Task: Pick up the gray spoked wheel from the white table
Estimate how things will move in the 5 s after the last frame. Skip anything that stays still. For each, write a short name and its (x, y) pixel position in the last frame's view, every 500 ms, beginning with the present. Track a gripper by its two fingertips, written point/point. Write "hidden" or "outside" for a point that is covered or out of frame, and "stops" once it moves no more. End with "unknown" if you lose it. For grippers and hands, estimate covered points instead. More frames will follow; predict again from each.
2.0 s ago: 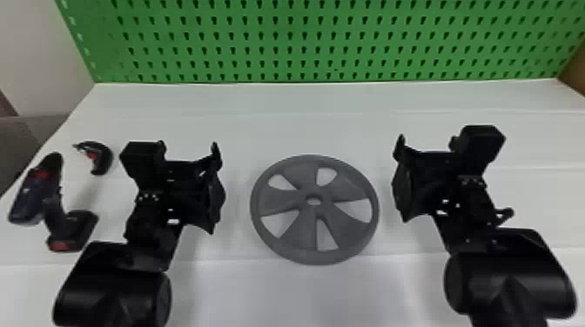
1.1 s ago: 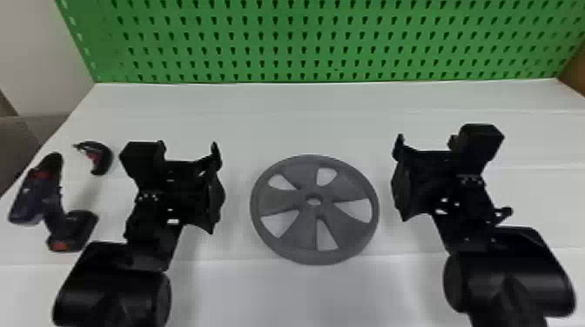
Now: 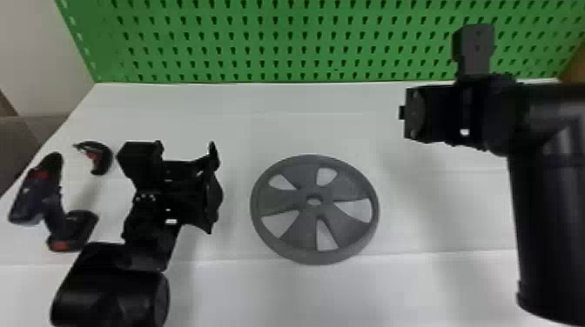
robot's left gripper: (167, 143)/(215, 145) (169, 140)/(218, 143) (174, 137)/(223, 142) (184, 138)/(232, 144) (186, 136)/(234, 143) (186, 136)/(234, 143) (187, 137)/(234, 144) (192, 138)/(240, 146) (192, 141)/(239, 149) stops
robot's right gripper: (405, 112)/(453, 111) (410, 126)/(457, 124) (405, 138)/(449, 137) (399, 160)/(441, 159) (400, 176)/(441, 175) (401, 191)/(439, 190) (409, 194)/(448, 190) (416, 175)/(456, 169) (384, 172)/(422, 172) (376, 178)/(416, 179) (365, 178)/(405, 182)

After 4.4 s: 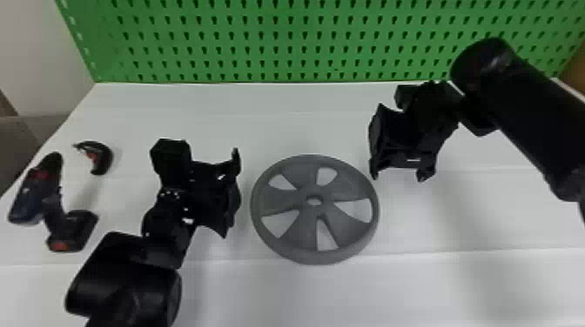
robot's right gripper: (377, 179)/(417, 180) (367, 176)/(407, 181) (365, 189)/(405, 192) (361, 188)/(401, 191) (362, 196)/(402, 199) (357, 207)/(397, 211) (355, 213)/(395, 217) (363, 215)/(390, 217) (373, 216)/(378, 217) (373, 216)/(378, 216) (373, 212)/(378, 212)

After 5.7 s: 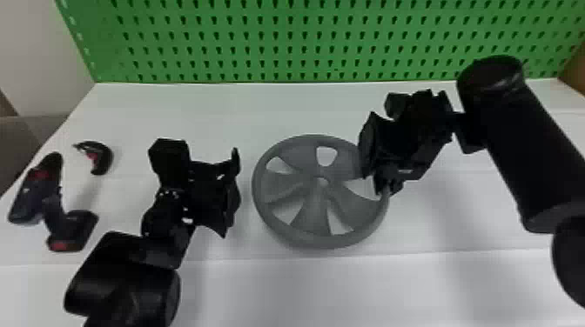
gray spoked wheel: (320, 191) (321, 186) (338, 140) (340, 119) (342, 99) (343, 99) (344, 103) (344, 112) (343, 113) (341, 114) (339, 116)
robot's left gripper: (191, 143)/(237, 151) (190, 144)/(237, 151) (189, 144)/(236, 151) (185, 140)/(232, 146) (162, 123)/(212, 127) (153, 120)/(204, 122) (159, 128)/(209, 129) (168, 136)/(216, 139) stops
robot's right gripper: (379, 194)/(384, 194) (379, 191)/(384, 191) (393, 153)/(399, 154) (388, 112)/(393, 113) (393, 104)/(398, 105) (407, 103)/(412, 103) (407, 108)/(413, 108) (406, 118)/(411, 118) (405, 116)/(411, 116) (403, 118)/(408, 118) (400, 120)/(406, 120)

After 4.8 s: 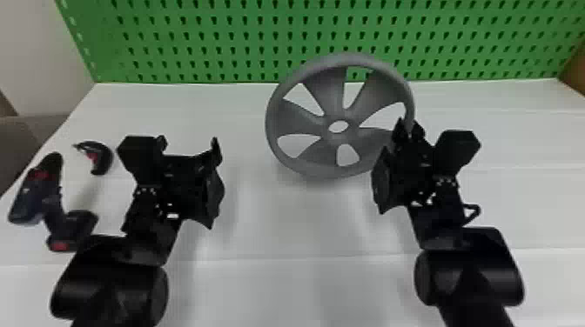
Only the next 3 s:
robot's left gripper: (170, 138)/(218, 140) (169, 138)/(217, 140) (169, 138)/(217, 140) (163, 137)/(212, 138) (151, 132)/(202, 132) stops

